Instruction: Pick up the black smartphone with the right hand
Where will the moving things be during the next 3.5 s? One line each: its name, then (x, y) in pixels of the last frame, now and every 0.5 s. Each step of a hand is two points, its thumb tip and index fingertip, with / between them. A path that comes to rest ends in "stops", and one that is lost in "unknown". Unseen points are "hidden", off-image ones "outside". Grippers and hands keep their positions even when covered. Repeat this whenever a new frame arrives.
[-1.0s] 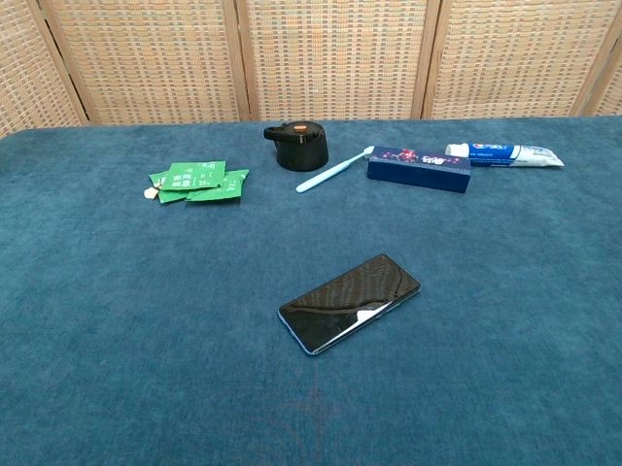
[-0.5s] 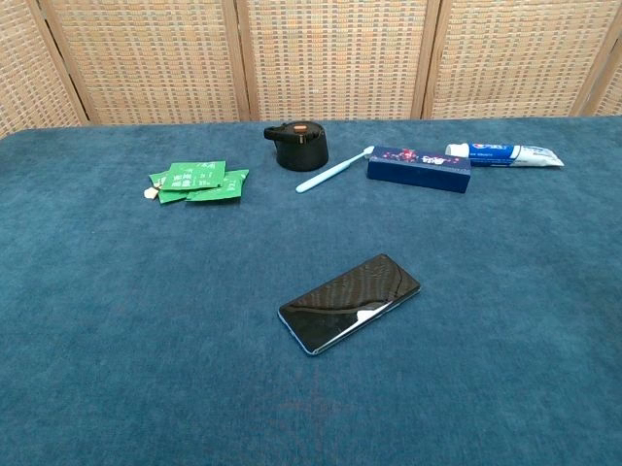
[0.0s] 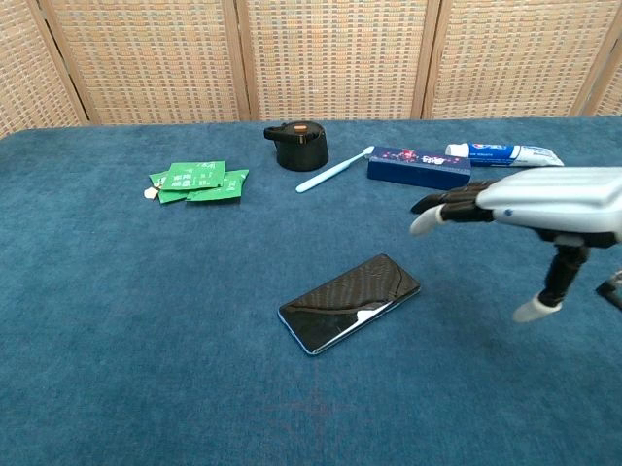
black smartphone: (349, 304) (349, 304) (349, 304) (349, 304) (350, 307) (336, 292) (332, 252) (397, 210)
five-fingered robot hand: (516, 317)/(413, 231) (423, 346)/(333, 270) (370, 351)/(286, 281) (363, 358)/(283, 296) (347, 353)/(288, 302) (327, 326)/(280, 275) (329, 261)/(297, 206) (404, 194)/(389, 148)

